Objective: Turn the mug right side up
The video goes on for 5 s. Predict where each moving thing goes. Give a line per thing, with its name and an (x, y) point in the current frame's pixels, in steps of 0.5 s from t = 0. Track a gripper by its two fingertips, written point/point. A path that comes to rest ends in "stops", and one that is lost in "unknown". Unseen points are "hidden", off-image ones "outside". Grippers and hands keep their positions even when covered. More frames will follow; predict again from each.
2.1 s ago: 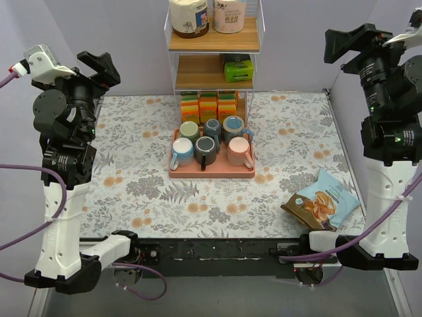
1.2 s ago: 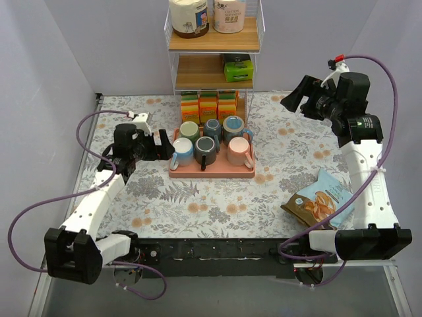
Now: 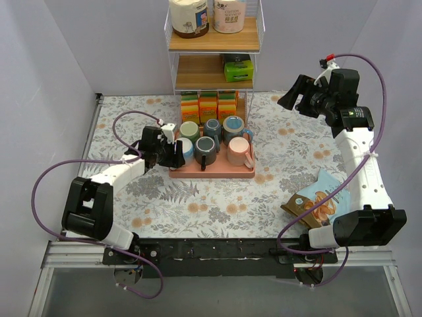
light blue and white mug: (183, 152) (183, 152) (184, 152) (185, 152) (184, 142) (180, 121) (177, 109) stops
robot's left gripper: (174, 160)/(184, 162) (175, 159)/(179, 160) (176, 159)/(179, 159) (180, 161)/(183, 161) (176, 156)/(179, 155) (177, 133)/(179, 132) (175, 120)/(177, 119) (174, 121)/(175, 119) (175, 125)/(177, 123) (175, 125)/(177, 123) (174, 127)/(180, 122)
robot's right gripper: (279, 101)/(295, 106) (282, 102)/(297, 107) (278, 107)/(293, 111) (239, 137)/(246, 140) (200, 160)/(204, 163) (185, 148)/(187, 152) (182, 137)/(182, 140) (180, 134)/(179, 137) (179, 131)/(177, 134) stops

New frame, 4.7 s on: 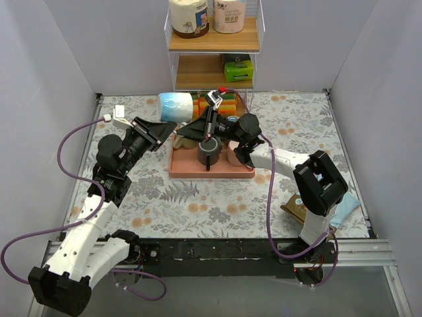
light blue and white mug: (176, 108) (177, 109) (240, 103) (304, 98) (298, 113) (281, 123) (275, 129) (275, 125) stops
robot's left gripper: (175, 125)/(176, 123) (172, 129)/(182, 122) (165, 139)/(179, 131) (161, 142)/(178, 133) (162, 143)/(180, 134) (164, 145)/(183, 136) (166, 146)/(185, 138) (170, 152)/(188, 146) (172, 155)/(190, 150) (190, 164)/(210, 163) (202, 163)/(216, 162)
robot's right gripper: (176, 132)/(176, 132) (179, 130)/(179, 131) (229, 107)/(229, 108) (292, 114)/(293, 115) (298, 131)/(299, 132) (278, 136)/(280, 137) (278, 143)/(280, 143) (278, 138)/(280, 138) (271, 131)/(284, 131) (272, 118)/(286, 119) (270, 135)/(283, 137)

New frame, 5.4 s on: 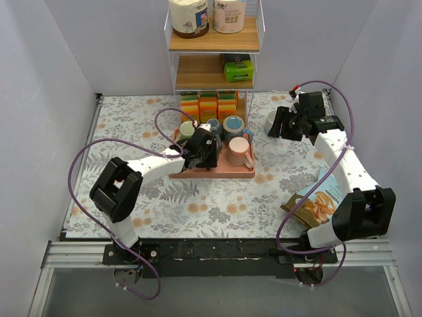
dark grey mug: (208, 151) (208, 151) (207, 150) (210, 139) (210, 113) (211, 101) (212, 95) (213, 96) (210, 95) stops
robot's left gripper: (207, 163)/(215, 162) (206, 161)/(212, 161) (206, 160)/(209, 160) (208, 151)/(211, 150) (210, 128)/(212, 127) (214, 115)/(216, 116) (213, 113)/(215, 114) (214, 115)/(216, 115) (213, 115)/(215, 115) (210, 115)/(214, 116) (204, 118)/(219, 123)
robot's right gripper: (269, 134)/(281, 136) (269, 134)/(280, 136) (262, 136)/(272, 137) (247, 139)/(254, 139) (228, 146)/(229, 145) (215, 129)/(210, 127) (215, 127)/(210, 126) (215, 123)/(210, 122) (212, 118)/(211, 118) stops

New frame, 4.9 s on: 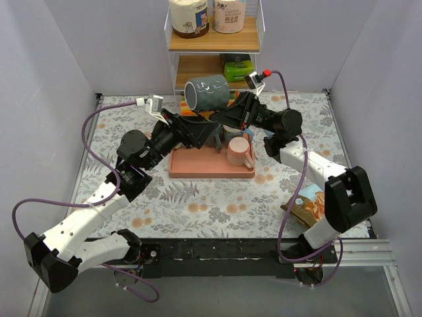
dark grey mug: (207, 94) (227, 81) (284, 84) (317, 105) (321, 120) (311, 123) (305, 125) (302, 127) (299, 126) stops
robot's left gripper: (205, 118)/(218, 122) (195, 125)/(213, 130) (191, 126)/(211, 130) (192, 130)/(214, 134) (192, 131)/(213, 135) (193, 133)/(214, 137) (194, 135)/(215, 139) (193, 136)/(215, 140) (191, 140)/(213, 143) (191, 146)/(213, 147) (201, 152)/(223, 150)
robot's right gripper: (210, 116)/(210, 116) (229, 101)/(228, 102) (282, 102)/(282, 102) (312, 125)/(313, 126) (325, 130)/(326, 131) (314, 135)/(315, 136) (305, 136)/(306, 136) (302, 138)/(304, 138) (300, 136)/(304, 137) (296, 125)/(309, 127) (294, 121)/(308, 126)

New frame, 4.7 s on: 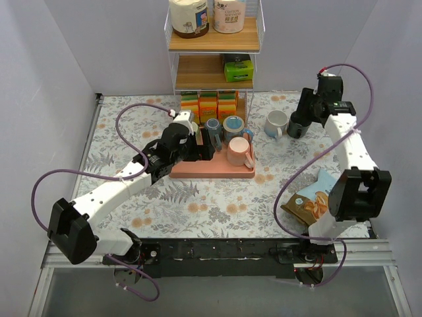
pink mug: (239, 152) (239, 152) (239, 152) (239, 152) (239, 152) (238, 152) (234, 152) (227, 157) (228, 149) (236, 124) (241, 105)
robot's left gripper: (191, 149)/(214, 149) (228, 156)/(251, 153) (242, 171)/(264, 162) (241, 168)/(256, 160) (236, 165)/(249, 157) (240, 163)/(245, 159) (235, 161)/(238, 159) (230, 168)/(233, 166) (232, 161)/(235, 159) (241, 139)/(244, 139) (245, 123)/(247, 122)
robot's right gripper: (298, 114)/(312, 118) (292, 134)/(305, 139) (293, 146)/(304, 152) (291, 152)/(302, 158) (289, 154)/(300, 159) (289, 155)/(299, 160) (289, 155)/(298, 160) (274, 158)/(283, 161) (261, 158)/(268, 162) (249, 152)/(251, 153) (250, 143)/(245, 142)

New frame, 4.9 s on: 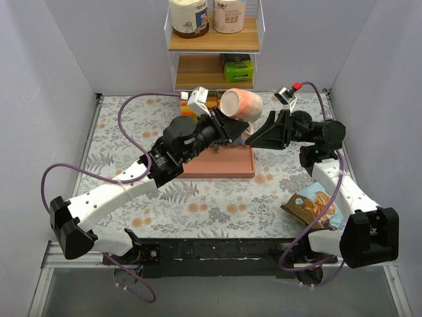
pink mug: (241, 106) (242, 96) (247, 99) (247, 98) (246, 96) (243, 97) (244, 94) (272, 89) (307, 107) (331, 122) (332, 131)
robot's left gripper: (246, 124)/(248, 124) (246, 116)/(248, 116) (249, 120)/(251, 120) (248, 120)/(250, 121) (248, 118)/(250, 118) (245, 120)/(248, 121) (238, 126)/(250, 129) (220, 131)/(237, 134) (215, 128)/(238, 128) (211, 138)/(234, 138) (210, 141)/(233, 140)
robot's right gripper: (250, 143)/(245, 141) (250, 134)/(246, 132) (248, 128)/(244, 127) (248, 126)/(246, 126) (246, 122)/(246, 122) (245, 123)/(244, 123) (245, 119)/(244, 119) (268, 110)/(268, 110) (298, 125)/(298, 126) (326, 137)/(327, 138) (328, 146)/(329, 146)

